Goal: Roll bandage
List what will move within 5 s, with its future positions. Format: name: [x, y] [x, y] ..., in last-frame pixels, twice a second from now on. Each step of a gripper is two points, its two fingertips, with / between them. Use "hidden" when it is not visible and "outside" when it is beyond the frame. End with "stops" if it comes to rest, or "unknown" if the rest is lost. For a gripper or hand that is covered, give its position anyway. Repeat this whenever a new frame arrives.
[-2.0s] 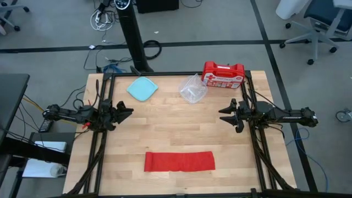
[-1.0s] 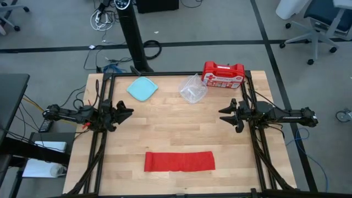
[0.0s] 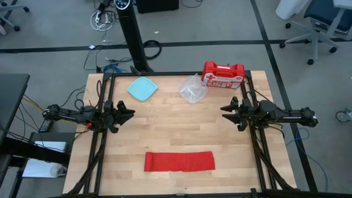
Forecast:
robot's left gripper: [135, 112]/[134, 115] [138, 115]/[137, 119] [141, 118]/[141, 122] [144, 123]/[144, 127] [146, 133]/[145, 138] [145, 143]/[145, 148] [147, 149]/[147, 154] [146, 153]/[146, 158] [147, 158]/[146, 163] [149, 159]/[148, 163] [154, 158]/[153, 163]
robot's right gripper: [222, 115]/[220, 109] [221, 113]/[220, 107] [217, 116]/[216, 111] [210, 120]/[209, 115] [197, 128]/[196, 121] [188, 135]/[188, 127] [186, 144]/[186, 137] [183, 152]/[183, 145] [189, 160]/[188, 153] stops

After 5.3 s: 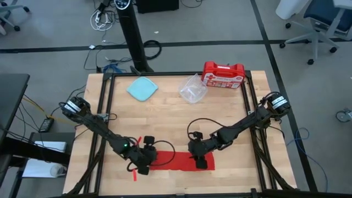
red bandage: [179, 161] [180, 161] [181, 161] [183, 161] [184, 161] [187, 161] [187, 161] [187, 161] [187, 161] [188, 161] [190, 161]
robot's left gripper: [158, 154]/[157, 159] [156, 157]/[155, 162] [149, 157]/[148, 162] [155, 159]/[153, 164] [163, 158]/[161, 163] [170, 159]/[168, 164] [159, 159]/[158, 164] [156, 159]/[155, 164] [159, 159]/[158, 164] [162, 158]/[161, 163] [168, 159]/[167, 164]
robot's right gripper: [189, 158]/[189, 151] [189, 157]/[188, 150] [189, 158]/[189, 151] [190, 158]/[189, 151] [192, 158]/[192, 151] [191, 157]/[192, 149] [194, 153]/[194, 146] [196, 155]/[197, 148] [198, 156]/[198, 149] [199, 156]/[200, 149] [203, 153]/[205, 146]

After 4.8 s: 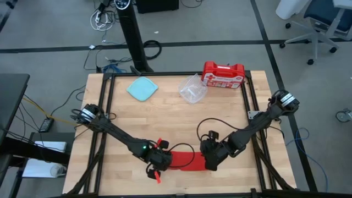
red bandage: [189, 161] [192, 161] [193, 161] [193, 161] [194, 161] [195, 161] [196, 161] [196, 161] [197, 161] stops
robot's left gripper: [167, 160]/[165, 165] [174, 162]/[173, 167] [179, 160]/[177, 165] [168, 155]/[166, 160] [169, 158]/[168, 163] [176, 160]/[174, 165] [185, 161]/[183, 166] [182, 157]/[180, 162] [176, 157]/[174, 161] [183, 161]/[181, 166] [191, 163]/[190, 168]
robot's right gripper: [202, 155]/[203, 148] [205, 152]/[206, 144] [204, 149]/[205, 142] [204, 149]/[205, 142] [203, 149]/[205, 141] [204, 149]/[205, 142] [209, 154]/[210, 147] [209, 152]/[211, 145] [210, 154]/[212, 146] [215, 158]/[217, 151] [213, 158]/[215, 151]

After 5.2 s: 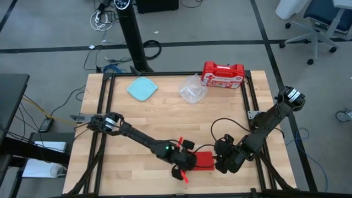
robot's left gripper: [192, 160]/[190, 164] [181, 161]/[179, 166] [188, 163]/[186, 168] [193, 159]/[192, 164] [199, 161]/[198, 165] [194, 159]/[192, 164] [192, 160]/[191, 165] [204, 163]/[203, 168] [193, 159]/[191, 163] [197, 162]/[195, 166] [205, 165]/[203, 170]
robot's right gripper: [213, 158]/[215, 151] [213, 158]/[215, 151] [212, 164]/[214, 157] [212, 166]/[213, 159] [213, 167]/[214, 160] [213, 166]/[214, 159] [213, 166]/[214, 159] [212, 165]/[213, 158] [212, 165]/[213, 158] [214, 168]/[215, 161] [219, 163]/[220, 157]

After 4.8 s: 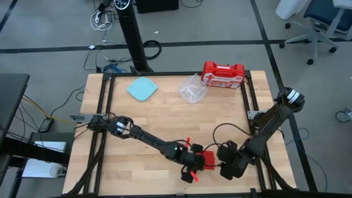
robot's left gripper: [202, 164]/[200, 169] [205, 164]/[203, 169] [195, 160]/[193, 165] [198, 162]/[196, 167] [207, 164]/[205, 169] [206, 162]/[204, 167] [204, 163]/[202, 168] [211, 166]/[209, 170] [204, 162]/[202, 167] [200, 161]/[198, 166] [208, 165]/[206, 170]
robot's right gripper: [219, 165]/[220, 159] [218, 162]/[220, 156] [230, 163]/[231, 157] [235, 159]/[238, 152] [232, 159]/[235, 153] [230, 158]/[233, 152] [228, 159]/[231, 152] stops

